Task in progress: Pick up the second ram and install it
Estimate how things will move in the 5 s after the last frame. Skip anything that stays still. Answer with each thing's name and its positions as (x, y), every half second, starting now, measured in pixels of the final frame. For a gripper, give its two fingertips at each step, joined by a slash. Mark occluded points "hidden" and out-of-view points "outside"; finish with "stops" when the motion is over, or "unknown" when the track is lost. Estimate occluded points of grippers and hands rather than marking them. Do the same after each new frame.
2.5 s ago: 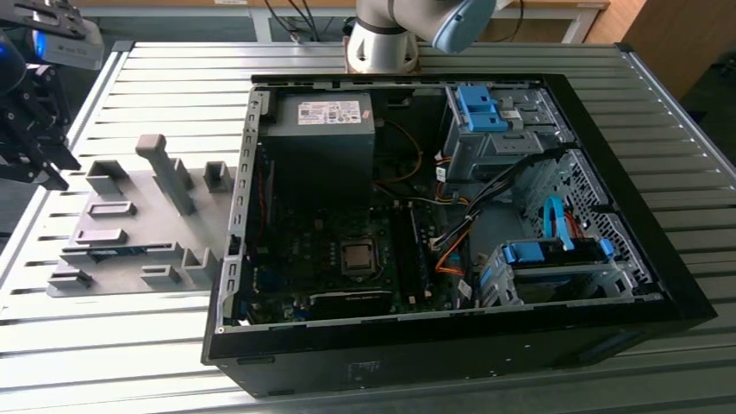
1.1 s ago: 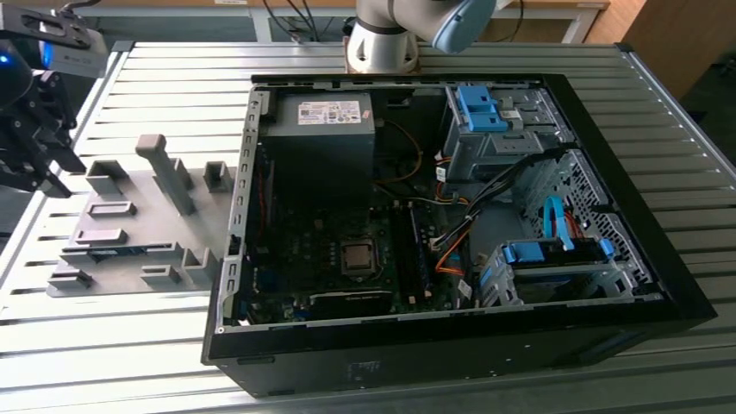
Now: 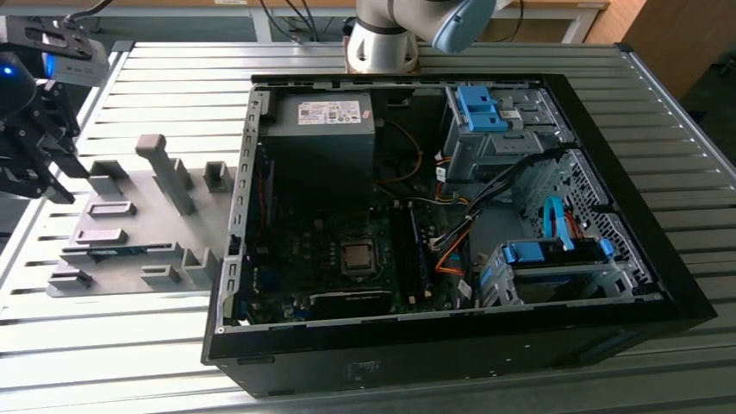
black robot gripper: (89, 177)/(74, 201) (90, 179)/(75, 204) (91, 180)/(76, 205) (92, 181)/(77, 206) (93, 181)/(78, 207) (94, 183)/(79, 208) (96, 186)/(81, 211) (97, 188)/(83, 213) (99, 191)/(85, 216) stops

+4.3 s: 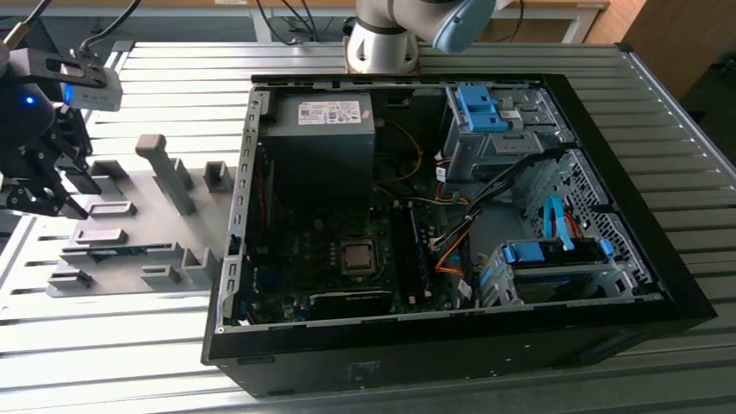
black robot gripper: (100, 192)/(86, 217) (101, 193)/(87, 218) (101, 194)/(88, 219) (102, 195)/(89, 220) (103, 196)/(90, 221) (104, 197)/(92, 222) (106, 198)/(93, 224) (107, 200)/(95, 226) (108, 202)/(96, 228) stops

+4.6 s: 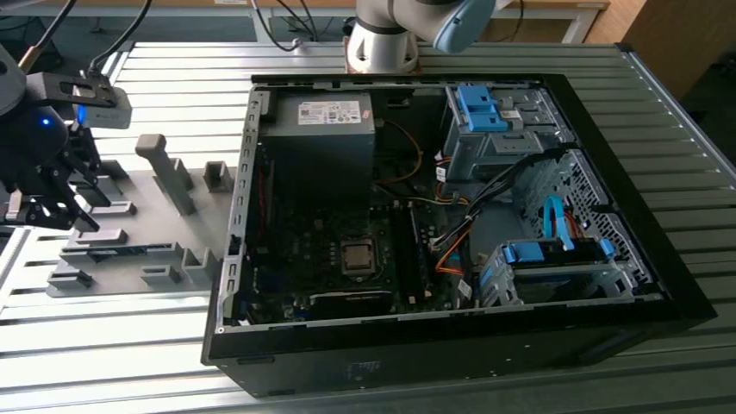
black robot gripper: (109, 205)/(98, 230) (110, 207)/(99, 232) (111, 209)/(99, 234) (112, 212)/(101, 237) (114, 217)/(103, 241) (115, 221)/(106, 245) (118, 224)/(109, 248) (121, 227)/(112, 251) (124, 230)/(113, 254) stops

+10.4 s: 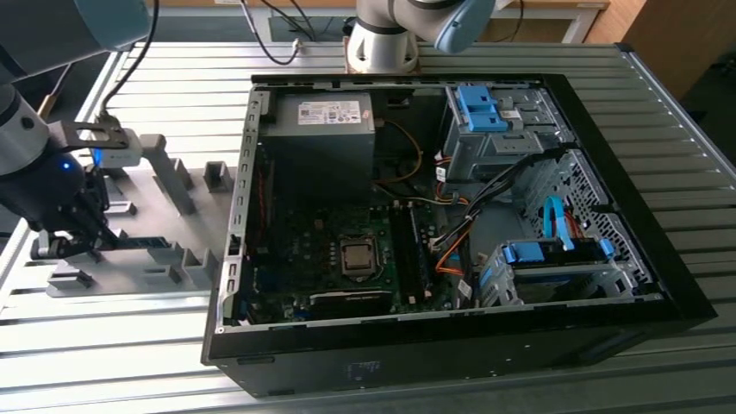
green RAM stick: (112, 245) (110, 244) (109, 242) (107, 241) (106, 240) (105, 239) (104, 238) (103, 237) (102, 235) stops
black robot gripper: (117, 240)/(115, 247) (116, 239)/(114, 246) (114, 237)/(112, 244) (113, 235)/(111, 242) (112, 234)/(110, 241) (111, 233)/(109, 240) (110, 232)/(108, 239) (109, 231)/(107, 238) (108, 230)/(105, 237) stops

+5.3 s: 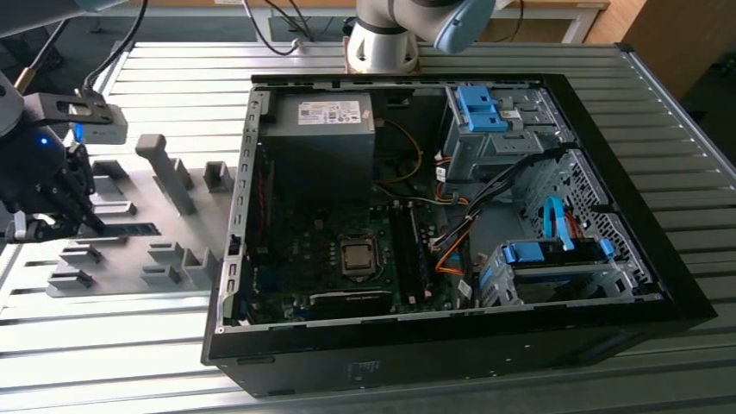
green RAM stick: (98, 231) (94, 226) (89, 220) (83, 214) (74, 204) (64, 194) (54, 181) (40, 165) (24, 149) (15, 139) (11, 134)
black robot gripper: (103, 225)/(101, 232) (99, 220)/(97, 227) (93, 214)/(91, 221) (89, 208)/(85, 215) (79, 199)/(76, 206) (70, 189)/(67, 195) (59, 176)/(56, 183) (44, 159)/(40, 166) (27, 143)/(23, 150) (16, 133)/(12, 140) (11, 129)/(8, 135)

